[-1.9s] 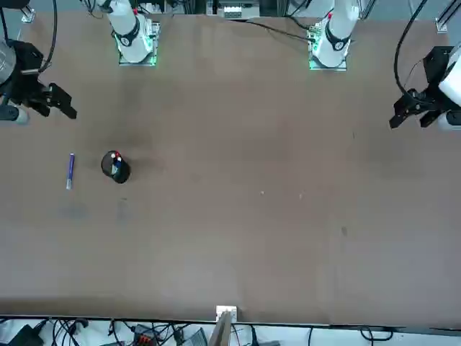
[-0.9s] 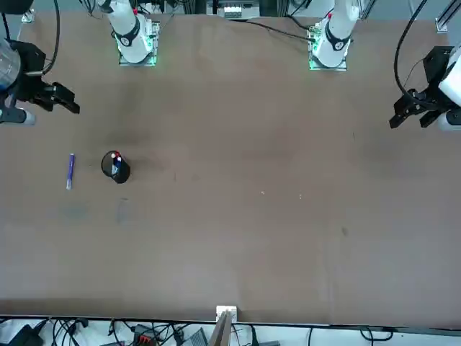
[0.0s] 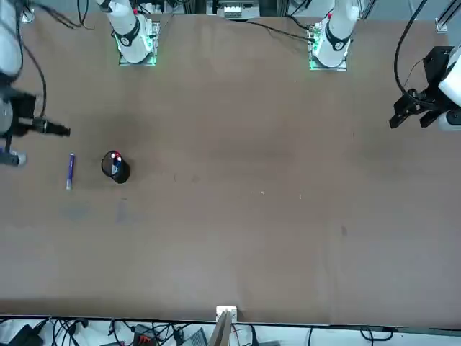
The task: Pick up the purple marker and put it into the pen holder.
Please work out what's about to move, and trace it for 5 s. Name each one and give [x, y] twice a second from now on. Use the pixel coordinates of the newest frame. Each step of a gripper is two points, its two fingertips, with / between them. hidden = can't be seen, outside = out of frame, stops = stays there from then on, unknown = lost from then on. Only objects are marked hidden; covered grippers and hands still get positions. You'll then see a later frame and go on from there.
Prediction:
left gripper: [69, 136]/[70, 130] [61, 174]/[62, 170] [69, 182]/[70, 177] [77, 184]/[76, 175] [79, 185]/[77, 176] [78, 185]/[76, 176] [77, 185]/[76, 178] [76, 186]/[75, 181] [74, 186]/[75, 182] [74, 186]/[74, 181] [67, 184]/[68, 179]

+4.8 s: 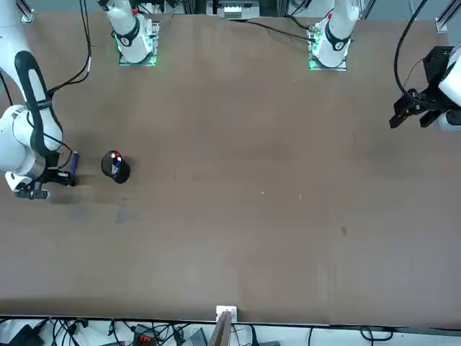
purple marker: [73, 169] [60, 164] [54, 159] [63, 158] hidden hidden hidden hidden hidden hidden hidden
left gripper: [73, 185]/[74, 181] [60, 182]/[61, 178] [52, 181]/[54, 176] [60, 181]/[64, 177] [65, 181]/[70, 178] [73, 179]/[78, 178] [90, 174]/[95, 174] [98, 174]/[102, 173] [101, 175]/[106, 173] [103, 176]/[109, 172] [101, 174]/[107, 169]

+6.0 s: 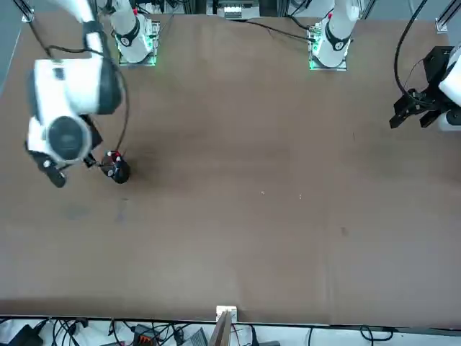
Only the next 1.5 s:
left gripper: [97, 167]/[99, 163] [88, 156]/[90, 151] [79, 143]/[81, 137] [76, 138]/[77, 132]

